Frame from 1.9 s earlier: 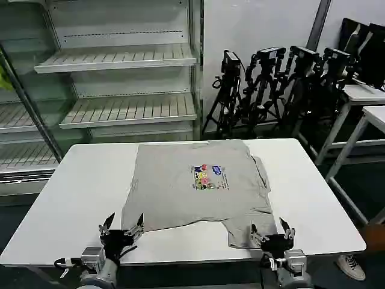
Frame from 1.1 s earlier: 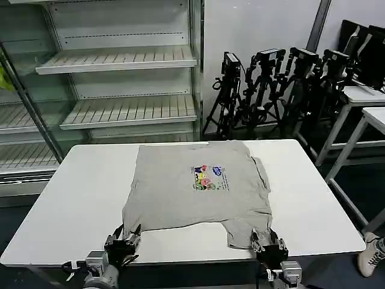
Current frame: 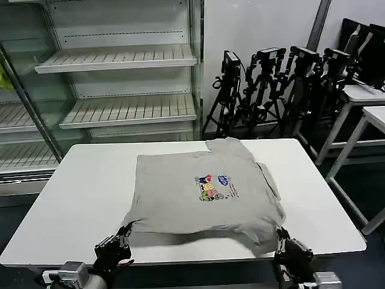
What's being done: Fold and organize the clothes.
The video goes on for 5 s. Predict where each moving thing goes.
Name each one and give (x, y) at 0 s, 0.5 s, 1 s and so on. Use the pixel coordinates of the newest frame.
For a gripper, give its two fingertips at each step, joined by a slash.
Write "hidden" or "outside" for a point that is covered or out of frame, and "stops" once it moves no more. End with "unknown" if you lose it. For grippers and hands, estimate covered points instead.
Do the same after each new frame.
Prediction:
gray printed shirt: (206, 194) (206, 185) (206, 183) (205, 181) (205, 179) (207, 180) (208, 181) (210, 182) (212, 188) (213, 201) (214, 210)
robot's left gripper: (131, 223)/(131, 223) (138, 210)/(139, 210) (139, 195)/(140, 195) (132, 190)/(153, 191) (130, 194)/(151, 195) (138, 205)/(142, 205) (142, 209)/(142, 209) (146, 211)/(147, 211) (143, 212)/(143, 212) (135, 231)/(141, 232) (124, 242)/(148, 245)
robot's right gripper: (278, 212)/(278, 212) (270, 185)/(270, 185) (258, 171)/(258, 171) (239, 176)/(259, 172) (246, 184)/(266, 181) (251, 193)/(271, 190) (262, 196)/(262, 196) (263, 198)/(263, 198) (266, 201)/(266, 201) (261, 222)/(286, 217) (266, 221)/(291, 215)

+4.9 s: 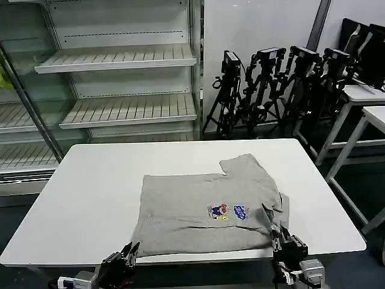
gray printed shirt: (214, 210) (213, 210) (213, 211) (213, 211) (213, 211) (213, 211) (213, 211) (213, 210) (212, 209) (213, 212) (214, 218)
robot's left gripper: (125, 242)/(148, 245) (123, 226)/(147, 229) (127, 193)/(149, 194) (139, 172)/(158, 173) (143, 172)/(161, 173) (153, 176)/(153, 176) (154, 179)/(154, 179) (155, 177)/(155, 177) (149, 170)/(150, 170) (143, 174)/(143, 174) (143, 188)/(144, 188)
robot's right gripper: (264, 224)/(289, 219) (270, 197)/(295, 193) (256, 165)/(277, 162) (244, 148)/(263, 145) (247, 151)/(264, 149) (252, 157)/(256, 157) (250, 162)/(250, 162) (247, 156)/(247, 156) (252, 143)/(252, 143) (264, 151)/(264, 151) (280, 173)/(280, 173)

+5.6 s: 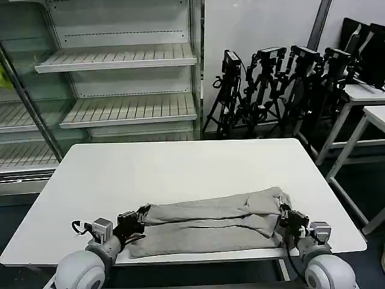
gray printed shirt: (215, 225) (215, 225) (215, 225) (216, 225) (217, 225) (188, 223) (143, 219) (165, 218) (179, 218) stops
robot's left gripper: (140, 204)/(160, 210) (134, 210)/(156, 214) (146, 224)/(149, 224) (152, 224)/(153, 224) (151, 220)/(151, 220) (117, 211)/(117, 211) (78, 194)/(78, 194) (139, 188)/(139, 188) (187, 201)/(196, 189) (190, 196)/(201, 185) (157, 201)/(170, 192)
robot's right gripper: (270, 202)/(291, 201) (274, 208)/(297, 207) (275, 213)/(299, 212) (275, 215)/(299, 215) (276, 215)/(301, 216) (276, 214)/(300, 214) (276, 214)/(301, 215) (276, 220)/(301, 220) (276, 220)/(300, 220) (274, 219)/(298, 219) (269, 218)/(292, 218)

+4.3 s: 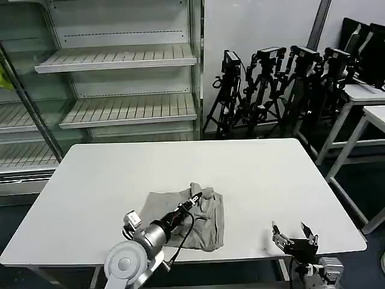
gray printed shirt: (181, 219) (181, 219) (181, 219) (181, 219) (181, 219) (181, 219) (180, 219) (157, 216) (95, 194) (134, 191) (191, 194)
robot's left gripper: (194, 201)/(204, 190) (175, 195)/(186, 185) (144, 209)/(158, 202) (142, 214)/(154, 207) (149, 213)/(161, 206) (156, 208)/(156, 208) (157, 207)/(157, 207) (138, 202)/(139, 202) (69, 176)/(70, 176) (142, 174)/(142, 174) (216, 186)/(232, 182)
robot's right gripper: (274, 219)/(298, 219) (271, 219)/(295, 218) (269, 219)/(292, 219) (273, 221)/(296, 220) (273, 220)/(297, 220) (275, 221)/(299, 221) (275, 221)/(300, 221) (272, 217)/(297, 216) (268, 210)/(292, 209) (272, 213)/(297, 212) (274, 218)/(299, 218)

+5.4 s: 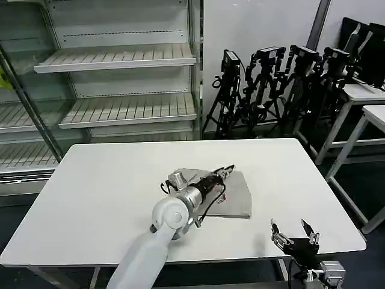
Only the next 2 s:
robot's left gripper: (221, 170)/(237, 166) (182, 158)/(200, 156) (135, 180)/(160, 183) (126, 190)/(152, 194) (124, 192)/(151, 197)
robot's right gripper: (273, 217)/(298, 216) (272, 207)/(299, 206) (272, 199)/(300, 197) (273, 195)/(301, 193) (271, 194)/(299, 192)

